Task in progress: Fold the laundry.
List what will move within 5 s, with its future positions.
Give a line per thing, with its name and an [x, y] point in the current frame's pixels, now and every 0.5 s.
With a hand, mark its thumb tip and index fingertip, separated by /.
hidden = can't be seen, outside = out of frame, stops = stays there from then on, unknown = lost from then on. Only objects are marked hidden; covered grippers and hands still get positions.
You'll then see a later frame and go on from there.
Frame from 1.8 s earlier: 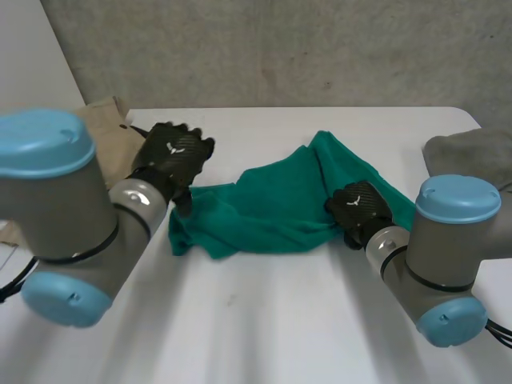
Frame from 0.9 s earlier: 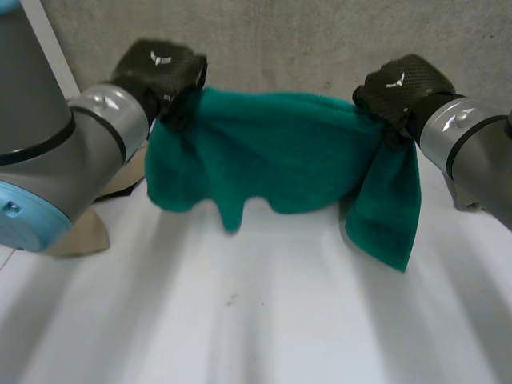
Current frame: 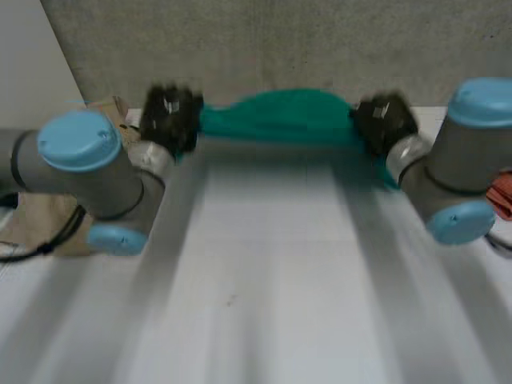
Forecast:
green towel: [282, 122] [272, 202] [276, 204] [279, 198] [281, 192] [288, 189] [294, 143] [294, 95] [290, 142] [286, 189] [284, 222]
left robot hand: [187, 150]/[200, 122] [168, 216]/[187, 164] [173, 234]/[193, 194] [167, 193]/[184, 160] [162, 151]/[175, 125] [134, 157]/[149, 134] [114, 167]/[131, 146] outside outside outside [158, 197]/[177, 142]
right robot hand: [373, 154]/[354, 121] [366, 234]/[346, 204] [365, 244]/[345, 213] [376, 256]/[359, 215] [388, 267]/[374, 218] [439, 219]/[415, 179] [485, 118]/[461, 91] [485, 46]/[475, 25] [453, 99]/[441, 77] [421, 153]/[407, 129] [394, 182]/[377, 142]

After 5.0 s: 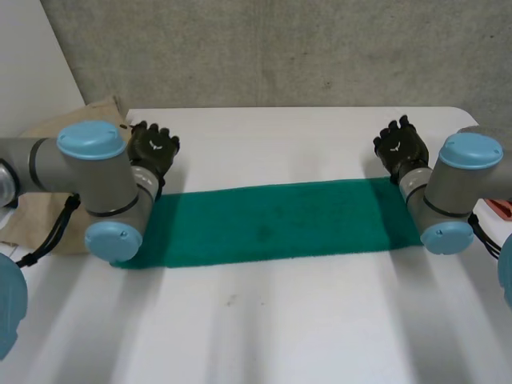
green towel: [284, 222] [284, 222] [290, 222] [328, 234] [274, 232] [263, 235] [252, 238] [250, 238] [250, 238] [333, 195] [437, 141]
left robot hand: [158, 197]/[177, 142] [158, 202]/[178, 134] [172, 206]/[193, 138] [163, 197]/[184, 121] [166, 206]/[188, 130] [188, 201]/[208, 124] [210, 196]/[227, 117] [214, 250]/[231, 177] [255, 199]/[309, 119] [271, 167]/[334, 77] [279, 147]/[340, 46]
right robot hand: [394, 182]/[377, 142] [448, 252]/[425, 210] [450, 240]/[434, 211] [432, 181]/[410, 146] [279, 249]/[237, 192] [284, 240]/[250, 175] [288, 231]/[264, 157] [305, 252]/[281, 188] [282, 290]/[250, 225] outside outside

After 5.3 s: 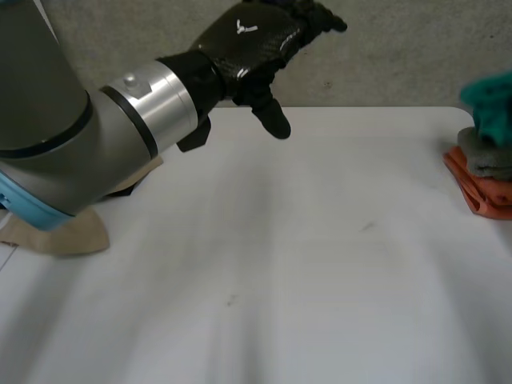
green towel: [500, 108] [499, 142] [498, 144] [498, 144] [498, 144] [498, 144] hidden hidden hidden [498, 144] [498, 144]
tan shorts: [74, 176] [74, 176] [74, 176] [83, 164] [94, 149] [223, 197] [281, 260] [276, 219] [268, 155] [263, 145] [264, 192]
left robot hand: [284, 134]/[344, 28] [292, 165]/[354, 65] [250, 53]/[300, 13] [171, 62]/[200, 32] [86, 109]/[96, 72] [182, 139]/[196, 96] [220, 230]/[239, 161] [210, 218]/[227, 152] [194, 176]/[211, 129] [183, 191]/[206, 147] [176, 239]/[198, 191]
right robot hand: outside outside outside outside [382, 254]/[349, 183] [410, 228]/[391, 151] [381, 221]/[356, 147] [351, 200]/[322, 140] [350, 159]/[327, 114] [353, 180]/[333, 145] [359, 252]/[336, 220]

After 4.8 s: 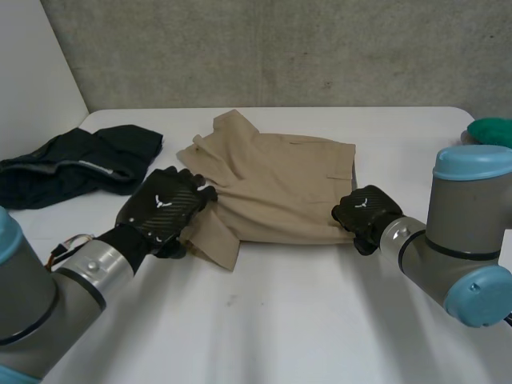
tan shorts: [264, 190] [264, 197] [264, 196] [268, 202] [280, 234] [286, 224] [292, 214] [294, 215] [294, 223] [294, 227] [295, 228]
left robot hand: [182, 253]/[214, 197] [169, 218]/[174, 182] [191, 261]/[197, 223] [194, 249]/[200, 226] [162, 273]/[182, 244] [189, 227]/[209, 178] [217, 182]/[237, 112] [226, 158]/[246, 78] [223, 150]/[244, 66] [275, 159]/[298, 77] [258, 226]/[282, 162]
right robot hand: [360, 249]/[336, 217] [358, 258]/[335, 225] [359, 253]/[337, 219] [371, 256]/[344, 222] [410, 293]/[369, 256] [399, 282]/[368, 234] [389, 271]/[368, 211] [366, 250]/[342, 183] [334, 223]/[299, 151] [352, 197]/[340, 118] [357, 234]/[338, 170]

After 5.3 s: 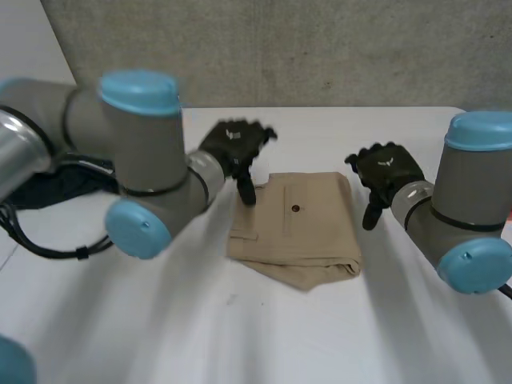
green towel: hidden hidden [498, 144] [498, 144] [503, 166] stops
tan shorts: [295, 229] [300, 215] [324, 172] [502, 62] [494, 136] stops
dark navy shorts: [78, 166] [78, 166] [78, 166] [78, 166] [78, 166] [78, 166] [78, 166] [82, 164] [205, 138] [266, 211] [274, 230]
left robot hand: [250, 202]/[275, 136] [280, 188]/[325, 108] [304, 168]/[366, 76] [307, 115]/[360, 0] [311, 144]/[366, 35] [309, 83]/[354, 6] [111, 123]/[132, 58] [77, 155]/[88, 117] [215, 128]/[227, 93] [235, 158]/[265, 98] [208, 202]/[241, 150]
right robot hand: [367, 227]/[347, 161] [342, 222]/[327, 175] [336, 178]/[324, 140] outside outside outside [398, 206]/[362, 134] [395, 237]/[359, 167] [407, 238]/[375, 168] [416, 239]/[399, 160] [348, 303]/[328, 238]

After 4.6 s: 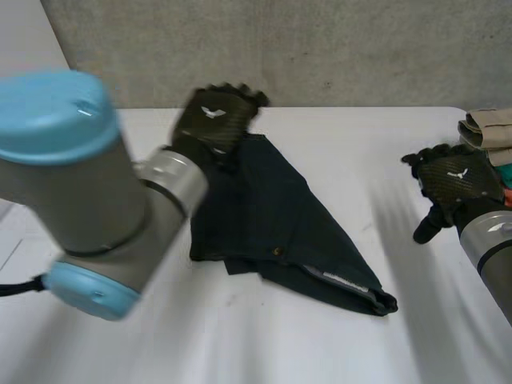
dark navy shorts: [274, 230] [280, 224] [312, 192] [306, 198] [306, 198] [310, 198] [306, 200] [263, 144] [259, 76] [257, 189] [261, 197]
left robot hand: [232, 168]/[266, 102] [220, 208]/[251, 160] [282, 240]/[300, 207] [202, 170]/[214, 122] [190, 174]/[202, 118] [201, 177]/[209, 117] [197, 165]/[202, 140] [142, 78]/[146, 56] outside [154, 229]/[164, 205] [178, 265]/[193, 228]
right robot hand: [418, 240]/[404, 159] [351, 276]/[332, 215] [367, 139]/[352, 104] [405, 176]/[390, 129] [305, 254]/[290, 224] [311, 176]/[290, 131] [343, 133]/[315, 90] [380, 100]/[350, 68] outside [359, 214]/[337, 181] [368, 252]/[351, 206]

